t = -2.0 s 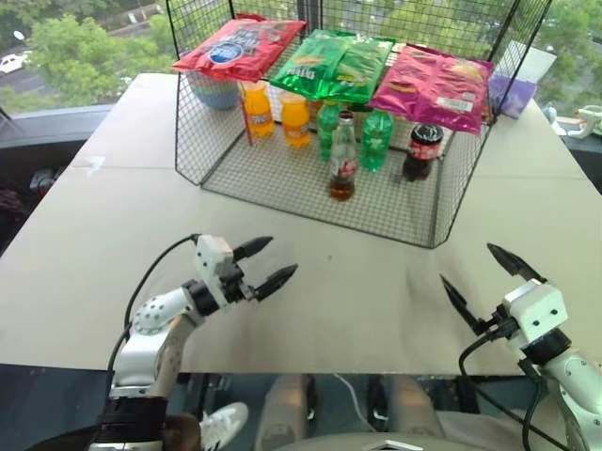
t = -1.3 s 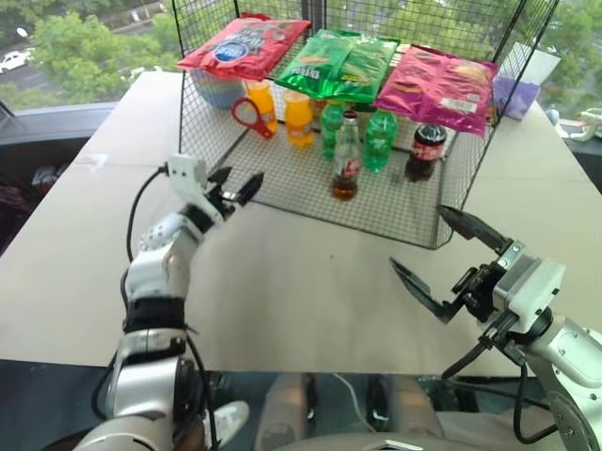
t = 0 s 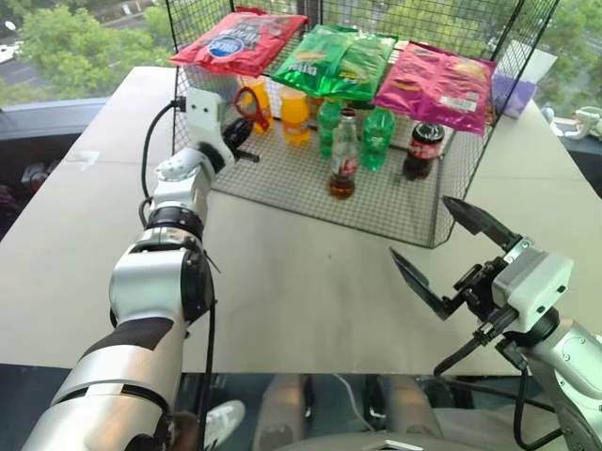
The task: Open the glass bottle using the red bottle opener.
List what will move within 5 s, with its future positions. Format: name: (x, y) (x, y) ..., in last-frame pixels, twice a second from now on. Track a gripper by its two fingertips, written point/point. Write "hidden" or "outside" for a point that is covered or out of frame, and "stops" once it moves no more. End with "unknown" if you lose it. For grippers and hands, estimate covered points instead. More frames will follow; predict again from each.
red bottle opener: (250, 107) (251, 106) (249, 110) (250, 109) (252, 111) (245, 113) (245, 113) (245, 112) (245, 110) (241, 112) (250, 126)
left gripper: (226, 109)/(254, 117) (224, 110)/(250, 119) (222, 113)/(248, 121) (227, 106)/(253, 113) (227, 104)/(249, 111) (225, 107)/(252, 118) (227, 111)/(255, 120) (231, 106)/(256, 112) (233, 103)/(250, 105) (235, 103)/(247, 107) (250, 119)/(255, 124)

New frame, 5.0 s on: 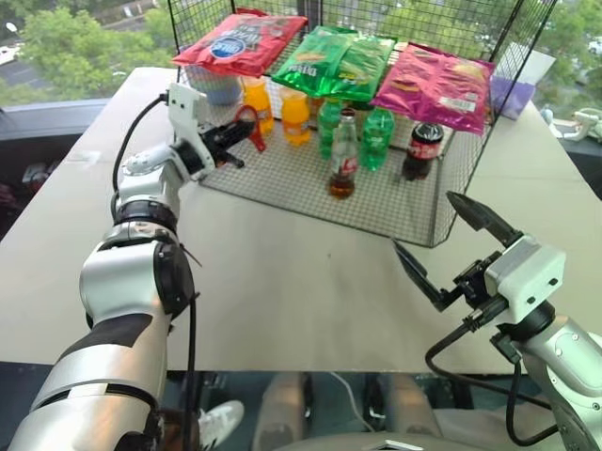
red bottle opener: (250, 126) (262, 163) (346, 215) (350, 216) (348, 220) (349, 225) (391, 213) (425, 203) stops
glass cola bottle: (344, 155) (340, 155) (341, 155) (344, 155) (344, 155) (344, 155) (345, 155) (346, 155) (346, 155) (350, 156) (341, 202)
metal bottle cap: (348, 112) (344, 112) (344, 112) (348, 112) (348, 112) (348, 112) (349, 112) (350, 112) (350, 112) (344, 107) (333, 156)
left gripper: (250, 119)/(255, 124) (262, 154)/(265, 158) (348, 203)/(351, 209) (352, 206)/(356, 211) (352, 209)/(356, 215) (348, 206)/(352, 216) (335, 175)/(354, 193) (332, 144)/(360, 166) (339, 142)/(366, 158) (346, 144)/(370, 161) (341, 184)/(362, 207)
right gripper: (390, 238)/(447, 192) (384, 242)/(434, 205) (340, 254)/(365, 229) (332, 250)/(357, 230) (333, 249)/(351, 235) (336, 250)/(345, 241) (372, 233)/(382, 228) (403, 218)/(413, 216) stops

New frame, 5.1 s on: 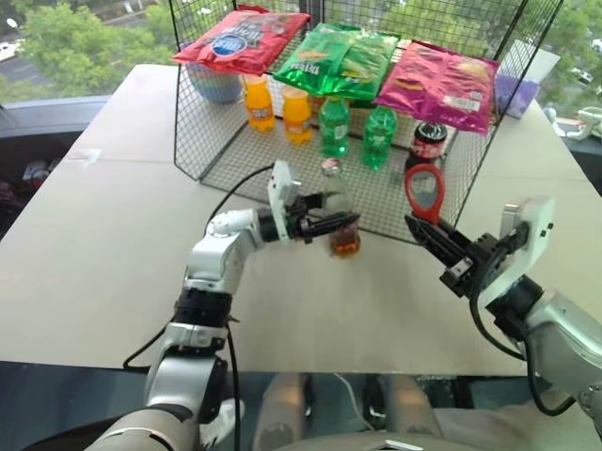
red bottle opener: (424, 200) (417, 200) (413, 201) (410, 201) (401, 200) (386, 190) (375, 189) (365, 189) (364, 189) (370, 190) (372, 188)
glass cola bottle: (340, 211) (341, 217) (348, 221) (347, 221) (347, 221) (351, 222) stops
metal bottle cap: (331, 166) (340, 176) (355, 183) (353, 183) (355, 183) (360, 183) (359, 184) (353, 184) (354, 184) (358, 185) (360, 186)
left gripper: (340, 193)/(360, 216) (340, 193)/(361, 221) (344, 186)/(366, 221) (344, 189)/(362, 222) (349, 199)/(359, 224) (354, 201)/(362, 225) (353, 201)/(362, 225) (349, 201)/(357, 224) (349, 202)/(357, 225) (352, 204)/(359, 228) (356, 205)/(363, 229)
right gripper: (404, 216)/(415, 212) (397, 216)/(408, 212) (394, 216)/(405, 212) (393, 214)/(405, 210) (391, 210)/(404, 204) (387, 197)/(396, 187) (382, 191)/(389, 182) (374, 189)/(381, 181) (374, 187)/(381, 180) (380, 185)/(386, 177) (381, 179)/(386, 172)

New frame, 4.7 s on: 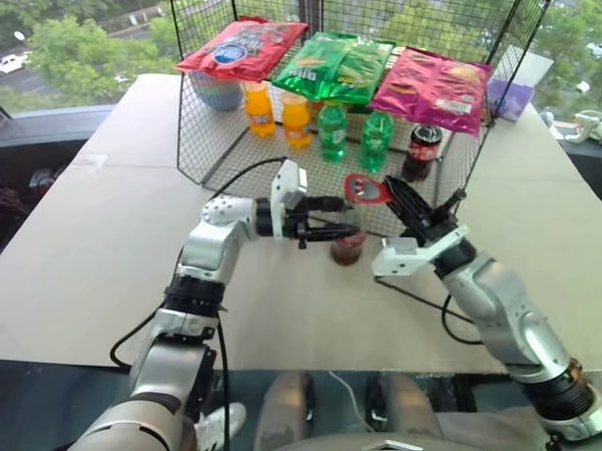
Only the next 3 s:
red bottle opener: (372, 190) (373, 186) (399, 152) (406, 254) (402, 262) stops
metal bottle cap: (359, 186) (360, 186) hidden (245, 283) (224, 290) (227, 285) (229, 284)
left gripper: (353, 205)/(360, 229) (358, 205)/(365, 228) (356, 206)/(363, 231) (346, 205)/(357, 229) (345, 205)/(356, 230) (342, 202)/(355, 240) (307, 202)/(322, 238)
right gripper: (382, 183)/(388, 176) (381, 177)/(386, 169) (406, 150)/(412, 143) (395, 264)/(405, 258) (393, 272)/(426, 255) (383, 268)/(421, 242) (405, 282)/(443, 251)

